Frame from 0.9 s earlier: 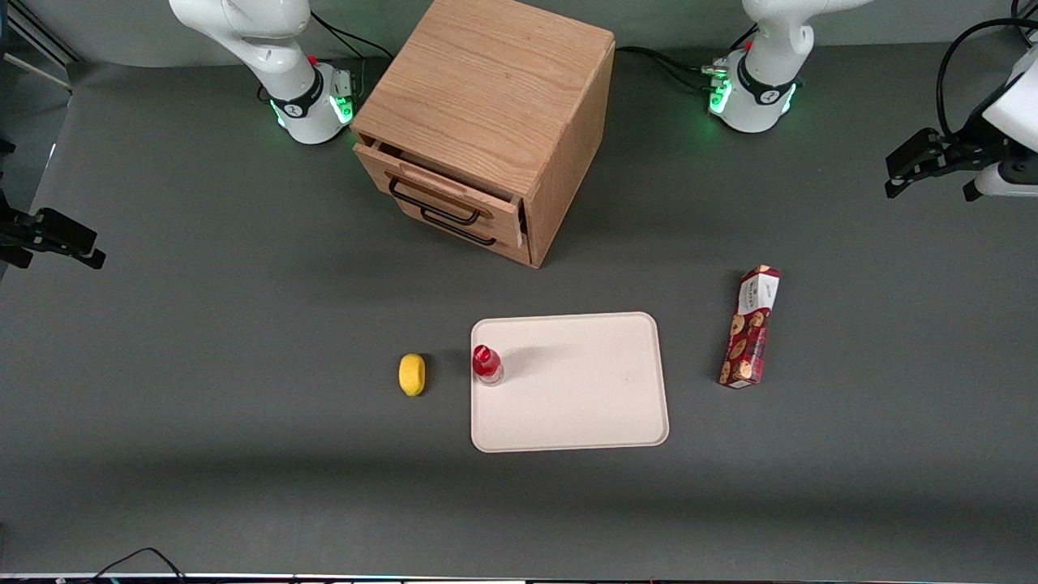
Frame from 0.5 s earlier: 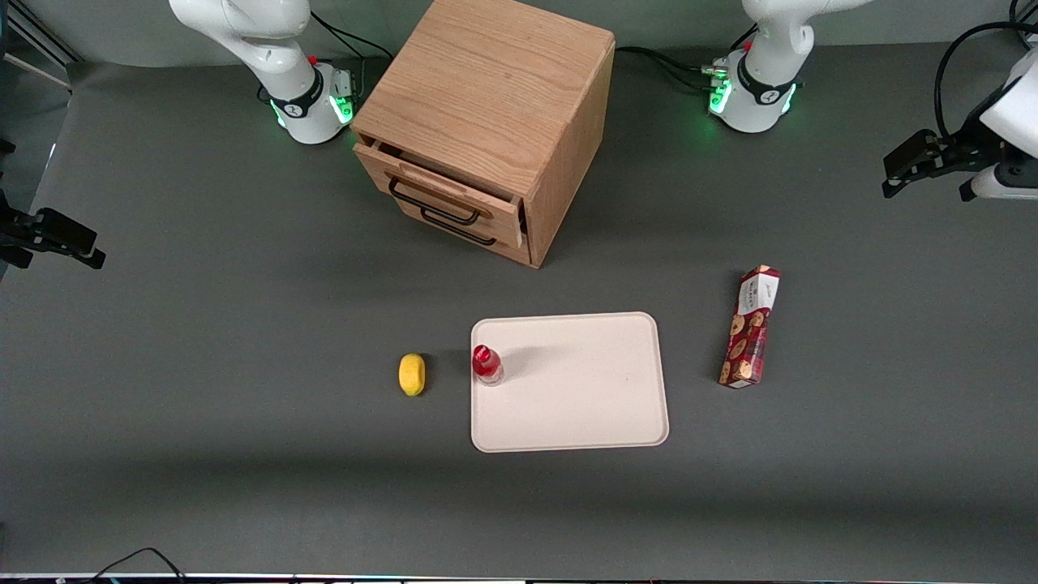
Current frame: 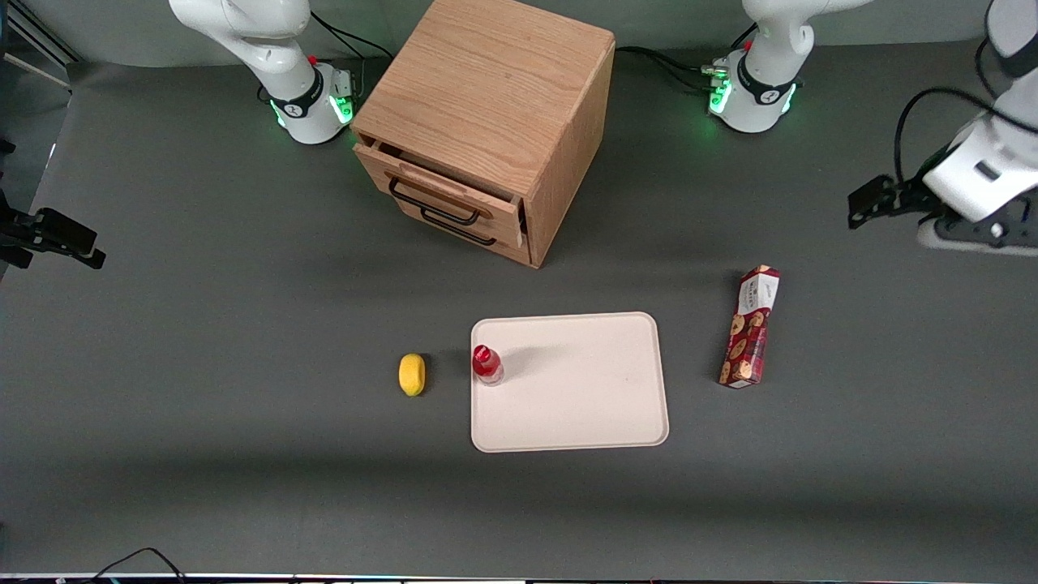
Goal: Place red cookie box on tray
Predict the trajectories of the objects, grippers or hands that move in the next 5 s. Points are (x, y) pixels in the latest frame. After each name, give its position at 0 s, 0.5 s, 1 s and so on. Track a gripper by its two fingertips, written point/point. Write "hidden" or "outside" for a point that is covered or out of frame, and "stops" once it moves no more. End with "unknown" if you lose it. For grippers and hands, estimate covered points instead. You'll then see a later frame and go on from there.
red cookie box: (749, 326) (749, 326) (749, 326) (749, 326) (753, 327) (758, 329) (754, 329) (676, 337) (661, 352) (645, 368) (642, 370)
gripper: (853, 224)/(918, 228) (796, 291)/(853, 300) (754, 317)/(804, 328) (738, 330)/(784, 343) (740, 336)/(767, 343) (754, 341)/(759, 342) (758, 342)/(762, 343) (668, 356)/(672, 356) (643, 375)/(647, 375) (634, 385)/(652, 388) (659, 391)/(710, 394)

